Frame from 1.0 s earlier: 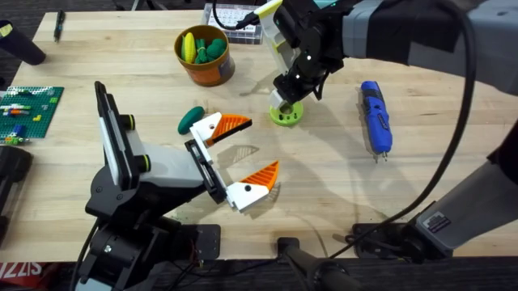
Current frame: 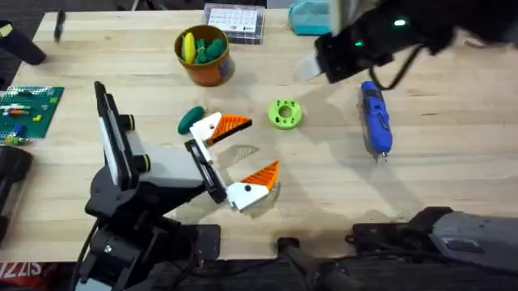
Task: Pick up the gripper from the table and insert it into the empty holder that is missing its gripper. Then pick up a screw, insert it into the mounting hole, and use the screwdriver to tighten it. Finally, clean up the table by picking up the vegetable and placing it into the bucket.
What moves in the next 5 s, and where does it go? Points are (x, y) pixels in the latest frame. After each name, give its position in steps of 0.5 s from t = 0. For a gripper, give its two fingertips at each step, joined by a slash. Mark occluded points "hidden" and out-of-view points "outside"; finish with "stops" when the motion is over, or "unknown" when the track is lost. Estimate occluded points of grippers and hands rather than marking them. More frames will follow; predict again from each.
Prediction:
right gripper: (296, 71)/(299, 78) (283, 89)/(287, 96) (271, 106)/(274, 113) (262, 118)/(265, 125) (258, 122)/(263, 129) (255, 126)/(260, 133) (253, 124)/(258, 131) (254, 124)/(259, 133) (257, 124)/(262, 133) stops

